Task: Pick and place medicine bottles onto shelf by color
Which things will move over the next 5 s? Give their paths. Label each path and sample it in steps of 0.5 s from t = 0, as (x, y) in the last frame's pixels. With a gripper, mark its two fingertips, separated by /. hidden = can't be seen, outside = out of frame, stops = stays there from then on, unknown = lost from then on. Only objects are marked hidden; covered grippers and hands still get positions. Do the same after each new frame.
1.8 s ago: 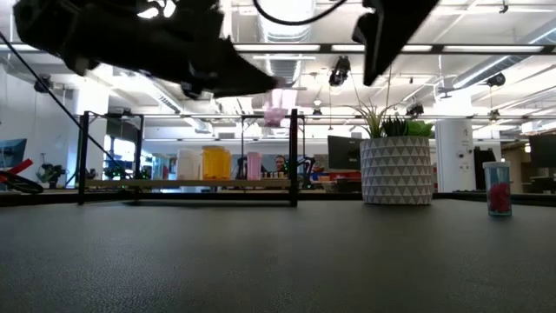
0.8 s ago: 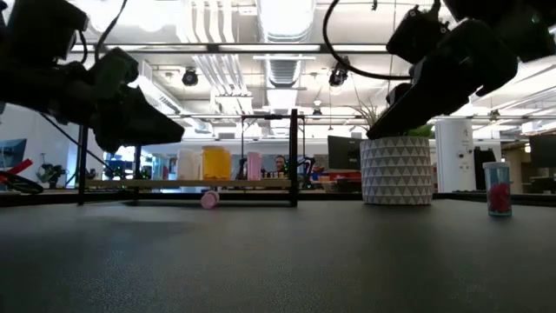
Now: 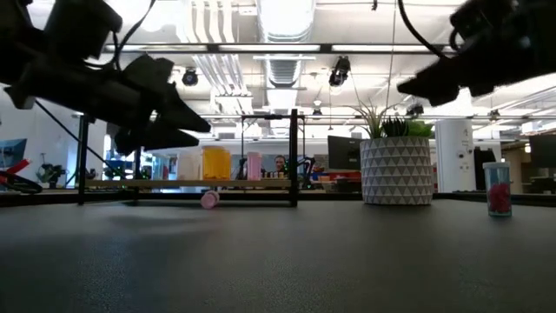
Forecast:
pink medicine bottle: (209, 200) (209, 200) (209, 200) (226, 191) (242, 182) (263, 164) (301, 110) (307, 95) (307, 91) (307, 90) (320, 97)
left gripper: (211, 128)/(199, 143) (222, 171)/(202, 182) (228, 182)/(204, 189) (245, 178)/(224, 184) (262, 175)/(245, 180) (283, 160)/(268, 165) (319, 98)/(307, 106) (326, 81)/(313, 91) (326, 76)/(313, 88) (327, 73)/(313, 86) (321, 92)/(314, 100)
right gripper: (400, 91)/(397, 87) (410, 101)/(407, 96) (409, 113)/(407, 109) (407, 106)/(410, 94) (404, 99)/(414, 80) (396, 89)/(409, 67) (363, 68)/(371, 58) (343, 82)/(336, 64) (331, 92)/(317, 69) (328, 87)/(318, 67) (342, 93)/(326, 79)

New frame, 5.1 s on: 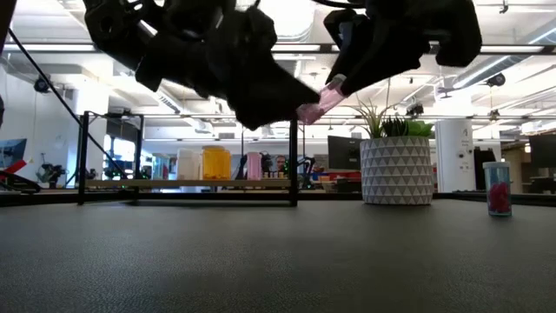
pink medicine bottle: (323, 99) (325, 123) (318, 135) (318, 138) (319, 138) (320, 139) (314, 140) (298, 141) (254, 126) (247, 140) (247, 153)
left gripper: (320, 96)/(314, 103) (335, 130)/(328, 134) (334, 131)/(328, 135) (330, 139)/(325, 143) (328, 143)/(323, 146) (328, 143)/(323, 146) (321, 144)/(315, 146) (305, 146)/(295, 146) (261, 131)/(250, 132) (255, 145)/(242, 146) (255, 156)/(241, 157)
right gripper: (345, 94)/(328, 83) (341, 110)/(322, 103) (333, 122)/(316, 111) (332, 125)/(314, 117) (332, 126)/(314, 119) (343, 114)/(324, 109) (370, 91)/(349, 91) (397, 83)/(378, 83) (417, 98)/(398, 96) (420, 103)/(405, 101) (424, 116)/(408, 113)

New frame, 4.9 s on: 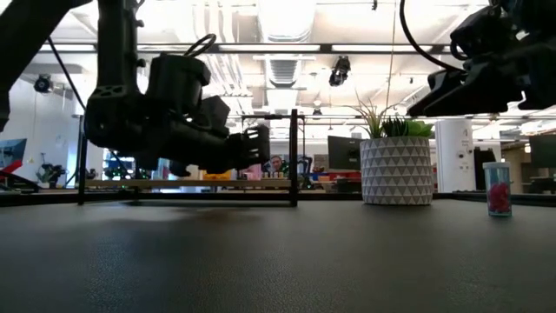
pink medicine bottle: (247, 152) (249, 156) (250, 157) (251, 163) stops
left gripper: (255, 156)/(241, 156) (256, 159)/(242, 160) (257, 161)/(243, 162) (258, 166)/(244, 167) (259, 167)/(244, 168) (260, 167)/(242, 168) (262, 167)/(239, 168) (268, 146)/(240, 148) (277, 111)/(246, 114) (286, 77)/(251, 81) (301, 46)/(281, 61)

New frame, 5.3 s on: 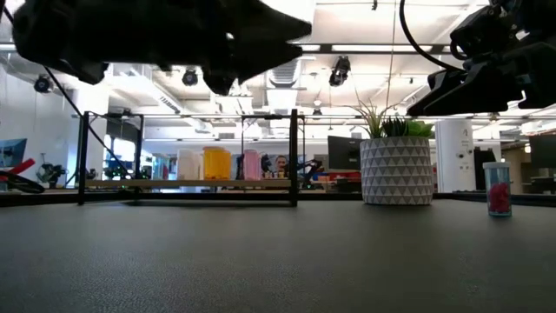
blue bottle with red pills: (498, 190) (498, 190) (498, 190) (498, 190) (498, 190) (498, 190) (491, 185) (457, 161) (423, 138) (366, 115) (300, 100)
left gripper: (312, 28)/(303, 51) (288, 9)/(282, 0) (289, 5)/(284, 15) (288, 7)/(284, 32) (287, 16)/(281, 39) (286, 24)/(279, 46) (285, 32)/(276, 52) (285, 36)/(276, 55) (284, 39)/(276, 58) (285, 55)/(274, 71) (289, 84)/(277, 96)
right gripper: (424, 116)/(408, 113) (419, 108)/(405, 106) (410, 101)/(407, 87) (407, 96)/(414, 70) (437, 124)/(446, 103) (467, 151)/(478, 136) (486, 168)/(497, 158) (454, 146)/(466, 137) (423, 124)/(434, 116) (369, 102)/(378, 96) (305, 89)/(312, 85)

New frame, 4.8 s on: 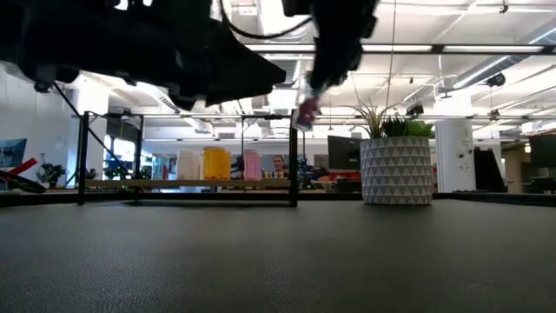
blue bottle with red pills: (309, 103) (285, 96) (285, 96) (284, 101) (258, 100) (211, 94) (194, 100) (194, 101) (194, 101) (175, 119) (157, 135)
left gripper: (286, 76)/(273, 89) (294, 96)/(282, 106) (294, 96)/(285, 103) (291, 101)/(284, 106) (265, 101)/(259, 105) (217, 95)/(211, 99) (197, 100)/(191, 104) (197, 100)/(191, 104) (197, 101)/(191, 105) (182, 118)/(171, 121) (165, 135)/(151, 136)
right gripper: (314, 90)/(322, 85) (290, 89)/(295, 83) (290, 89)/(295, 83) (322, 85)/(313, 84) (368, 82)/(358, 84) (397, 89)/(394, 85) (419, 96)/(416, 91) (426, 106)/(423, 102) stops

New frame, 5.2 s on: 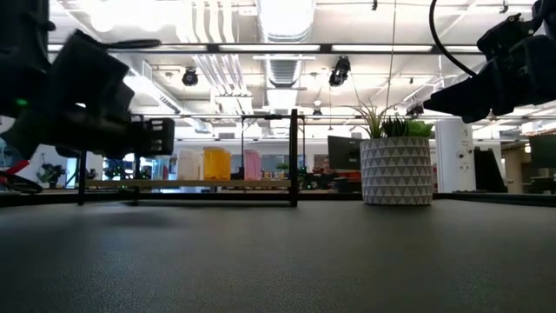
blue bottle with red pills: (150, 142) (146, 157) hidden hidden hidden hidden (148, 165) stops
left gripper: (159, 142)/(143, 143) (156, 158)/(139, 158) (156, 165)/(140, 165) (156, 166)/(141, 166) (159, 166)/(139, 166) (162, 165)/(137, 166) (164, 164)/(135, 165) (171, 146)/(140, 146) (179, 123)/(146, 123) (184, 101)/(152, 100) (182, 86)/(156, 84)

